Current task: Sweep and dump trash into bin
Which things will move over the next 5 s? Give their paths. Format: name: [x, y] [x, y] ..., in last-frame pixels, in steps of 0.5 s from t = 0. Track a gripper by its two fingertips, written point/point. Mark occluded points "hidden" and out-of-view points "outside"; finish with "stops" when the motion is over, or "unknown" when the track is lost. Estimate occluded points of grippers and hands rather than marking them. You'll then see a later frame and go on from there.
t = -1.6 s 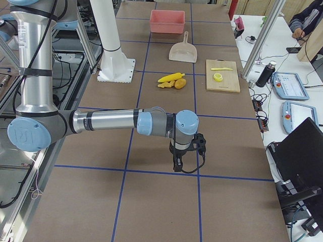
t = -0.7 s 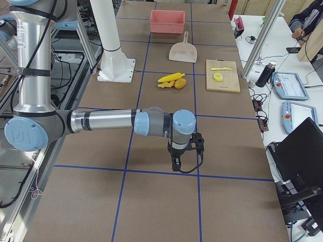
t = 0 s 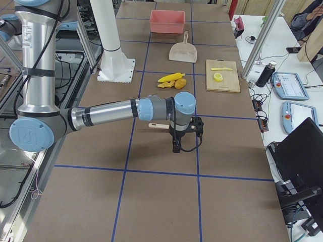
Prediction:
beige hand brush: [173, 127] [173, 127] [173, 127] [173, 127] [173, 127] [174, 128] [176, 121] [174, 107] [170, 95] [169, 90] [170, 91]
robot's left gripper: outside outside outside outside outside/[188, 2] [190, 9]/[182, 12] [191, 17]/[181, 19] [192, 28]/[182, 29] [192, 34]/[182, 35] [190, 39]/[181, 39] [186, 41]/[182, 41]
robot's right gripper: [174, 136]/[175, 152] [168, 122]/[168, 135] [162, 118]/[162, 129] [159, 122]/[159, 133] [157, 127]/[157, 135] [158, 128]/[157, 131] [161, 121]/[161, 124] [158, 107]/[158, 110] [153, 94]/[153, 97] [154, 89]/[154, 93] [157, 89]/[157, 92]

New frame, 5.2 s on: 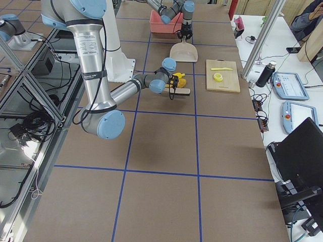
beige hand brush: [171, 91] [169, 89] [167, 86] [167, 85] [168, 82] [169, 80] [171, 77] [173, 75] [175, 72] [178, 70] [180, 67]
beige dustpan: [184, 50] [182, 54] [180, 58] [177, 61] [176, 63] stops
robot's left gripper: [184, 42]/[184, 42] [186, 42]/[186, 42] [181, 48]/[181, 48] [177, 51]/[177, 51] [177, 52]/[177, 52] [176, 53]/[176, 53] [175, 53]/[175, 53] [174, 53]/[174, 53] stops
robot's right gripper: [157, 89]/[156, 92] [154, 86]/[153, 89] [152, 83]/[152, 86] [153, 81]/[152, 84] [154, 79]/[153, 82] [155, 77]/[154, 80] [158, 74]/[157, 77] [160, 72]/[159, 75] [164, 71]/[163, 74] [168, 69]/[167, 72] [167, 67]/[167, 70]

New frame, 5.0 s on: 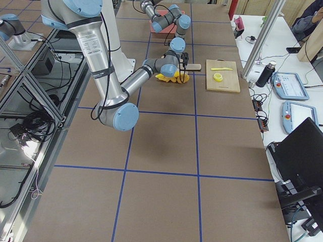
beige hand brush: [181, 67] [179, 67] [173, 76] [168, 81] [168, 76] [167, 70] [167, 66] [168, 62] [171, 65] [175, 72] [179, 78]
yellow corn cob: [168, 75] [168, 75] [169, 75] [170, 74] [170, 69] [170, 64] hidden hidden hidden hidden [171, 66]
tan ginger root: [168, 79] hidden hidden hidden hidden hidden hidden [179, 68] stops
robot's right gripper: [167, 66]/[167, 70] [165, 68]/[165, 72] [159, 79]/[158, 82] [153, 81]/[153, 84] [149, 78]/[149, 81] [153, 71]/[153, 74] [155, 63]/[155, 66] [156, 60]/[156, 63] [156, 57]/[156, 61] [165, 63]/[164, 66] [168, 76]/[168, 79]

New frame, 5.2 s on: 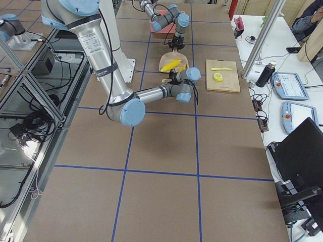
beige hand brush: [181, 80] [178, 78] [175, 76] [172, 73] [169, 69] [167, 66] [170, 64] [175, 64] [184, 74] [190, 84] [185, 98]
beige dustpan: [174, 62] [174, 62] [174, 62] [175, 62] [177, 62] [179, 62] [182, 61] [185, 58] [189, 47] [192, 36] [188, 25]
yellow corn cob: [171, 66] [171, 65] [171, 64] [172, 63] [173, 62] [175, 61] hidden hidden hidden [184, 40] [180, 28]
tan ginger root: [180, 68] hidden hidden hidden [180, 64] [181, 64] [182, 63] [184, 60] [188, 49] [190, 38] [187, 26]
orange-brown potato: hidden hidden hidden hidden [185, 64] [186, 64] [188, 64] [191, 61] [196, 48] [198, 35] [193, 23]
robot's left gripper: [175, 50]/[175, 50] [175, 50]/[175, 50] [175, 50]/[175, 50] [175, 50]/[175, 50] [177, 51]/[177, 51] [178, 52]/[178, 52] [179, 53]/[179, 53] [181, 53]/[181, 53] [186, 43]/[186, 43] [186, 29]/[186, 29] [181, 16]/[181, 16]
robot's right gripper: [168, 79]/[168, 82] [165, 81]/[166, 85] [162, 78]/[163, 81] [159, 73]/[159, 76] [155, 68]/[155, 72] [153, 66]/[153, 70] [155, 64]/[155, 67] [162, 63]/[162, 66] [172, 66]/[172, 70] [173, 83]/[173, 86] [165, 100]/[163, 104]

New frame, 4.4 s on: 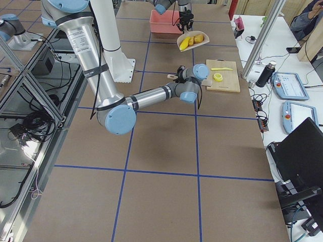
beige hand brush: [191, 80] [186, 94] [182, 108] [178, 122] [176, 126] stops
beige dustpan: [193, 39] [189, 28] [185, 16] [182, 5] [179, 1] [175, 1] [171, 1] [168, 1] [165, 2] [163, 3] [161, 4]
yellow corn cob: [185, 43] [181, 31] [178, 19] [174, 8] [171, 2] [167, 2] [164, 2] [161, 2] [158, 3] [161, 8] [168, 16]
tan ginger root: [191, 41] [188, 29] [184, 18] [180, 6] [176, 1] [172, 1] [169, 1] [166, 1] [163, 2] [163, 7] [165, 15]
orange-brown potato: [199, 38] [195, 27] [190, 15] [186, 4] [182, 0] [178, 0] [175, 0] [171, 0] [169, 1] hidden hidden
robot's left gripper: [187, 33]/[187, 33] [182, 19]/[182, 19] [179, 6]/[179, 6] outside outside outside outside outside outside outside outside
robot's right gripper: [175, 78]/[174, 82] [167, 95]/[166, 99] [162, 106]/[160, 110] [164, 111]/[162, 115] [162, 116]/[160, 119] [161, 117]/[159, 120] [161, 116]/[158, 120] [162, 115]/[157, 121] [165, 113]/[157, 124] [173, 114]/[164, 125] [184, 115]/[174, 127]

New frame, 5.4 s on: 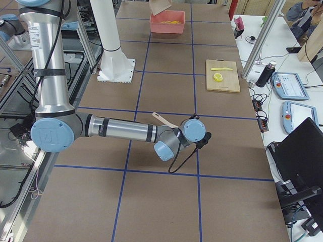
beige dustpan: [160, 5] [165, 3] [170, 1] [178, 2] [187, 4] [185, 14] [176, 28] [171, 35] [168, 41] [166, 47] [165, 51]
robot's left gripper: outside outside outside outside outside [178, 7]/[178, 7] [173, 22]/[173, 22] [167, 31]/[167, 31] [168, 34]/[168, 34] [166, 42]/[166, 42] [165, 46]/[165, 46]
robot's right gripper: [190, 120]/[179, 132] [191, 115]/[185, 130] [189, 119]/[189, 136] [191, 126]/[192, 143] [188, 146]/[191, 162] [183, 170]/[184, 187] [179, 177]/[180, 194] [181, 172]/[181, 189] [177, 158]/[177, 175] [176, 154]/[175, 171] [172, 152]/[171, 169]

